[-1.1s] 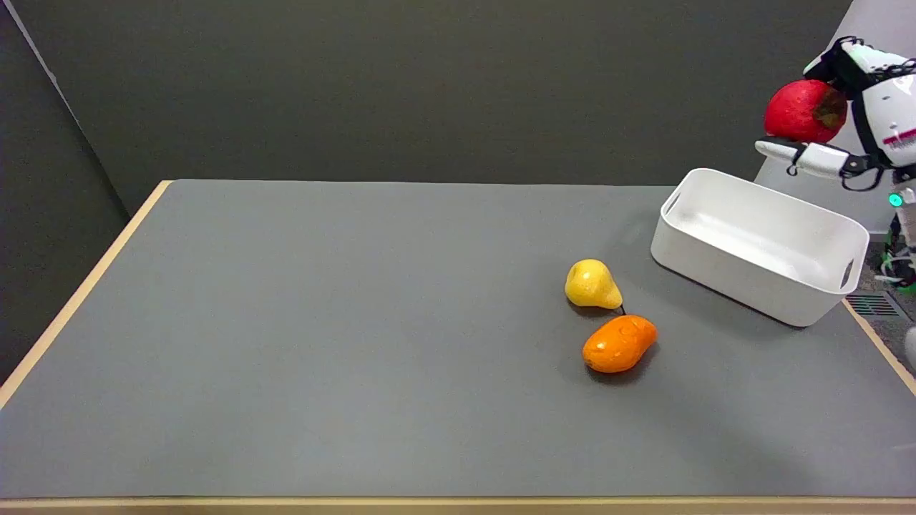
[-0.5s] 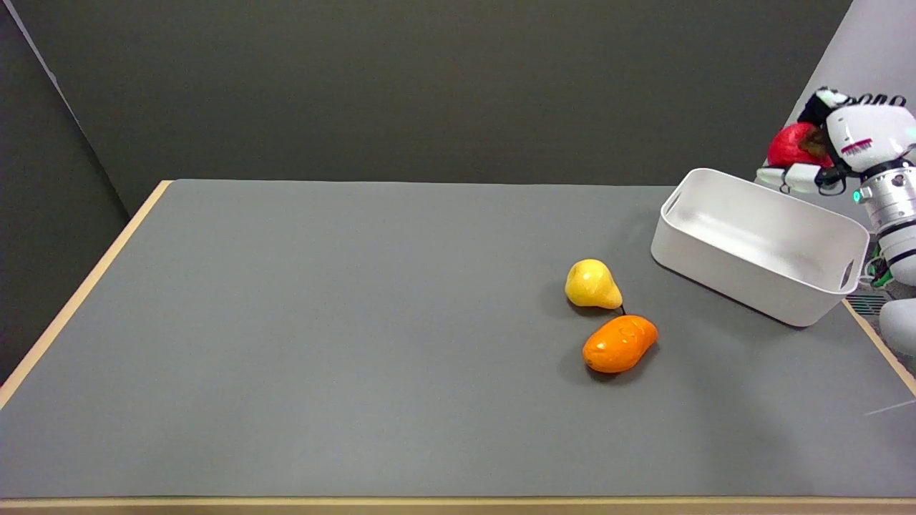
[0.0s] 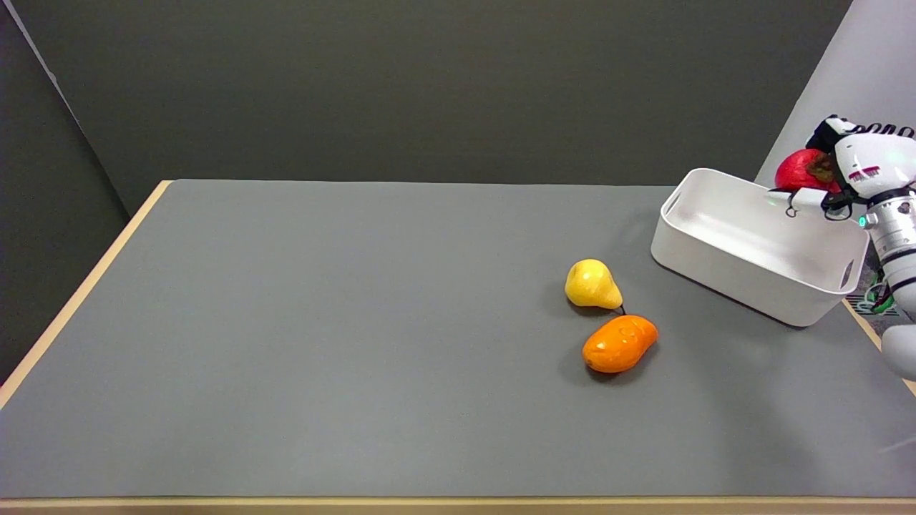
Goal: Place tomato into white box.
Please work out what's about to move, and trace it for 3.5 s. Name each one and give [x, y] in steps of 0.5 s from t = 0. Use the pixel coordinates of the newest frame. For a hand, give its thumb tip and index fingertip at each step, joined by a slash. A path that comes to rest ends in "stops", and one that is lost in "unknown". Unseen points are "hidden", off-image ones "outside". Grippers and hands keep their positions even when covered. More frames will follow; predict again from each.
red tomato: [807, 176] [803, 188] [795, 194] [790, 192] [790, 214] [759, 267] stops
white five-fingered robot hand: [769, 196]/[807, 147] [764, 206]/[803, 158] [757, 210]/[790, 165] [759, 190]/[783, 156] [799, 167]/[805, 144] [815, 156]/[822, 130] [838, 106]/[836, 69] [793, 97]/[786, 45]

